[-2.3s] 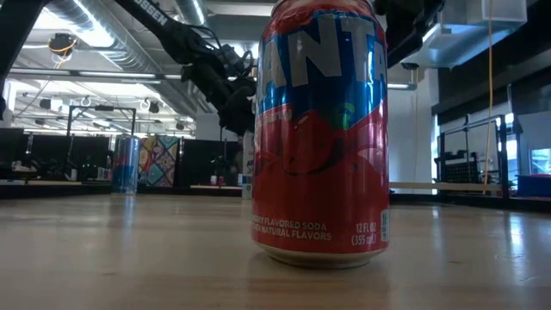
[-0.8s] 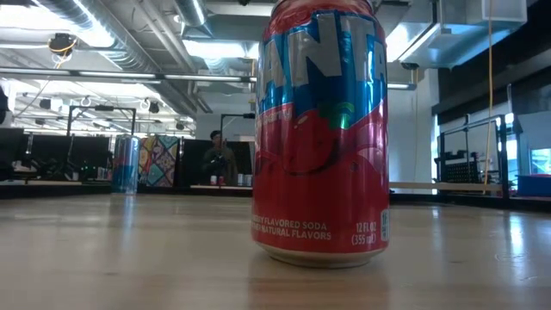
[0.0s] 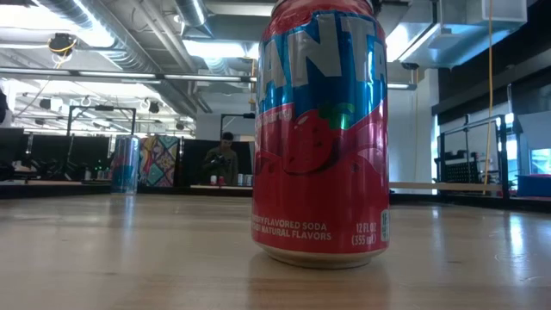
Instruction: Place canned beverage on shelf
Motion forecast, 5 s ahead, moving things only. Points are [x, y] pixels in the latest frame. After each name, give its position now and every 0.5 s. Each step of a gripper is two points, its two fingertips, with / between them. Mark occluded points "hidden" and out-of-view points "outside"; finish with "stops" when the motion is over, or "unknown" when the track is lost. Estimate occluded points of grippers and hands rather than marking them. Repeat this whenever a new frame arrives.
robot's left gripper: outside [257, 7]/outside [258, 9]/outside [257, 11]/outside [256, 11]/outside [257, 11]/outside [257, 11]/outside [230, 44]/[245, 30] [182, 79]/[198, 75] [147, 99]/[171, 100] [128, 122]/[153, 128]
robot's right gripper: outside/[333, 8] [344, 66]/[346, 75] [342, 95]/[344, 102] [337, 112]/[339, 117] [335, 120]/[337, 125] [334, 119]/[338, 125] [344, 88]/[347, 97] [352, 30]/[356, 48] [353, 39]/[361, 56] [353, 43]/[363, 59] [353, 44]/[362, 61]

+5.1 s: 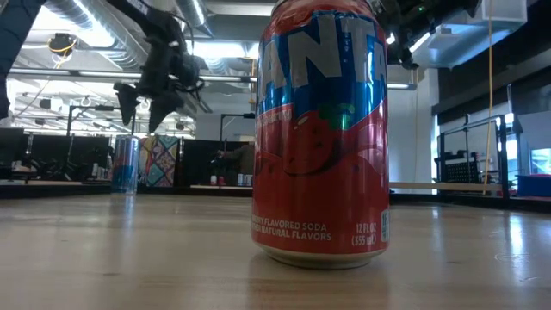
blue and silver Red Bull can: [126, 164] [126, 164] [130, 161] [152, 145] [160, 119] [166, 91] [180, 120] [190, 144] stops
robot's left gripper: [126, 125]/[150, 132] [120, 136]/[142, 145] [111, 148]/[128, 153] [139, 135]/[149, 135] [151, 94]/[162, 86] [133, 75]/[155, 67] [162, 115]/[188, 106] [167, 117]/[199, 103] [153, 51]/[161, 14] [72, 63]/[57, 27] [67, 36]/outside
robot's right gripper: [353, 44]/[362, 61] [354, 47]/[364, 63] [354, 47]/[364, 63] [357, 53]/[367, 68] [363, 27]/[361, 52] [380, 30]/[370, 58] [395, 44]/[385, 75] [395, 43]/[385, 74] [375, 33]/[365, 66] [270, 10]/[274, 50] [160, 41]/[189, 73]

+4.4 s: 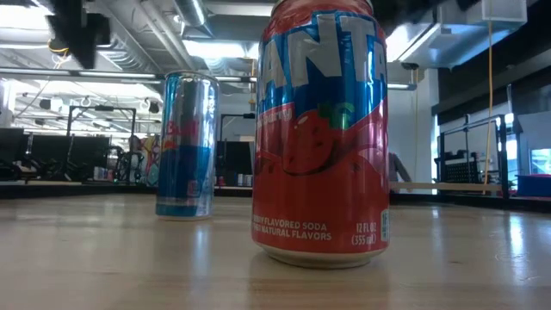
blue and silver Red Bull can: [187, 146] [187, 146] [187, 146] [200, 140] [268, 110] [336, 81] [391, 58] hidden hidden hidden hidden
robot's left gripper: [85, 67]/[72, 30] [67, 38]/outside [62, 35]/outside [62, 34]/outside [68, 24]/outside [108, 12]/outside [156, 15]/outside [181, 31]/outside [189, 48]/[204, 24] stops
robot's right gripper: [298, 18]/[298, 57] [168, 25]/[194, 62] [164, 73]/[193, 99] [166, 87]/[188, 105] [205, 24]/[216, 44] outside/[315, 13] [393, 31]/[390, 41] [381, 86]/[379, 92] [365, 115]/[364, 120] [362, 121]/[361, 126] [363, 125]/[363, 132]

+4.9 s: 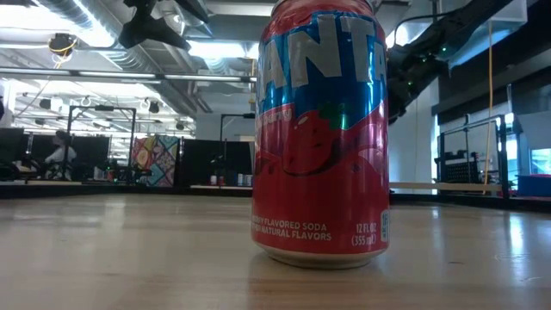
robot's left gripper: [193, 48]/[207, 23] [193, 47]/[207, 23] [196, 44]/[209, 18] [192, 15]/outside outside [164, 13]/outside [163, 8]/outside [161, 5]/outside [155, 0]/outside [155, 0]/outside outside
robot's right gripper: [362, 125]/[362, 131] [365, 91]/[365, 101] [380, 9]/[369, 34] outside outside outside outside outside outside outside outside

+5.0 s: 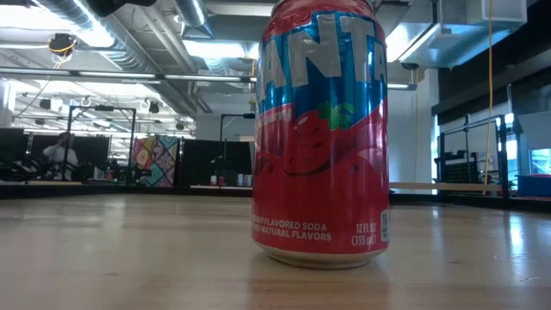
blue and silver Red Bull can: hidden [542, 53] [412, 75] [403, 122] [391, 141] [383, 144] stops
robot's left gripper: outside outside outside [179, 21]/outside [179, 24]/outside [176, 23]/outside [176, 23]/outside [179, 22]/outside [193, 3]/outside [207, 69]/outside [245, 124]/[242, 77]
robot's right gripper: outside outside [425, 42]/[428, 51] [405, 101]/[408, 105] [395, 113]/[397, 115] [388, 119]/[390, 121] [385, 118]/[388, 120] [386, 50]/[391, 64] outside/[382, 1] outside outside/[343, 53]

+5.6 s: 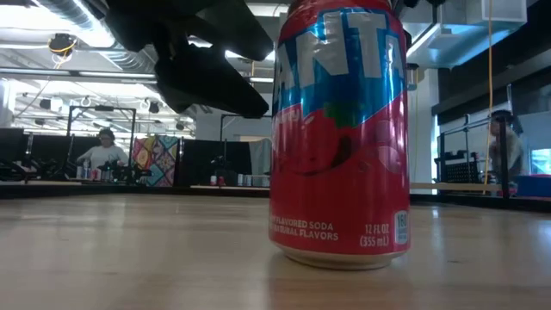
red strawberry Fanta can: [340, 128] [340, 128] [343, 127] [347, 124] [350, 123] [358, 120] [355, 92] [371, 32] [409, 45] [423, 72] [418, 98]
robot's left gripper: [261, 108]/[262, 56] [261, 109]/[261, 56] [261, 109]/[261, 57] [261, 109]/[262, 56] [261, 109]/[262, 56] [264, 109]/[266, 57] [255, 55]/outside outside [225, 10]/outside [235, 40]/[246, 12] [238, 47]/[246, 20]
robot's right gripper: outside/[296, 55] outside/[286, 33] outside/[291, 46] outside/[317, 58] outside/[316, 29] outside/[305, 84] outside/[303, 66] outside/[352, 15] [398, 13]/[398, 30] [413, 46]/[413, 58] [404, 74]/[409, 84]

